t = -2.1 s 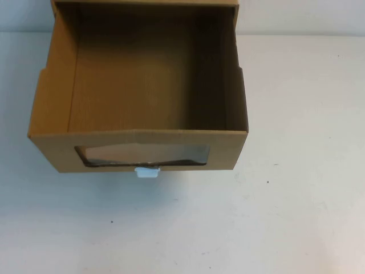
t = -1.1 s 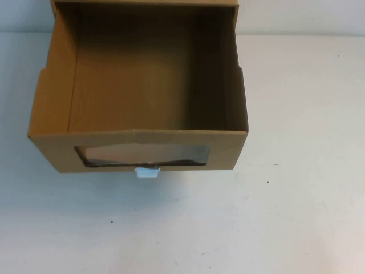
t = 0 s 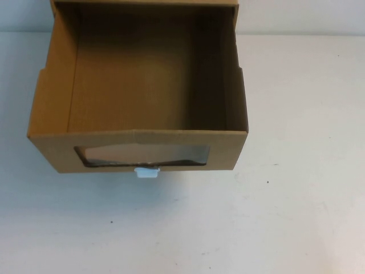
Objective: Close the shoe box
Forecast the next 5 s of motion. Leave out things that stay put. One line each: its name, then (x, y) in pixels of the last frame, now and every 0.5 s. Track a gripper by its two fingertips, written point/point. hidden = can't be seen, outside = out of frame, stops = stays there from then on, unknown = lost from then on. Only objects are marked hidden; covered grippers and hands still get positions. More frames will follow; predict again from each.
brown cardboard shoe box drawer: (140, 90) (140, 90) (140, 90) (140, 90) (140, 90) (140, 90) (140, 90) (140, 90) (140, 89) (140, 82) (140, 75)
black robot gripper: outside outside outside outside outside outside (319, 200)/(318, 185) (194, 193)/(187, 175) (122, 165)/(117, 152) (123, 135)/(118, 123) (124, 106)/(120, 93)

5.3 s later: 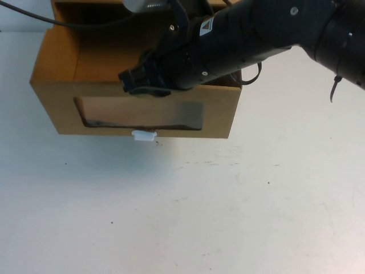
brown cardboard shoe box drawer: (140, 71) (140, 71) (143, 62) (144, 55) (145, 49) (145, 50) (145, 50) (145, 50) (146, 43) (148, 38) (147, 38)
black robot gripper: (125, 88)/(120, 75) (129, 108)/(124, 93) (132, 85)/(128, 73) (135, 55)/(132, 42) (135, 34)/(133, 20) (126, 49)/(122, 37) (122, 59)/(118, 50) (141, 52)/(137, 43) (145, 47)/(142, 38) (163, 42)/(161, 32) (208, 36)/(205, 22)

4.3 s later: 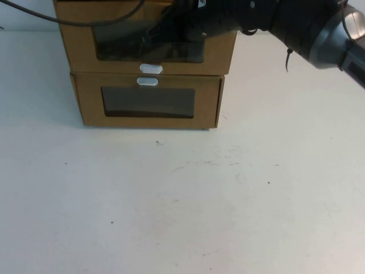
black robot gripper: (145, 45)/(143, 35) (190, 38)/(187, 26) (236, 32)/(232, 17) (263, 28)/(258, 11) outside (364, 234)/(360, 227) outside outside outside outside outside

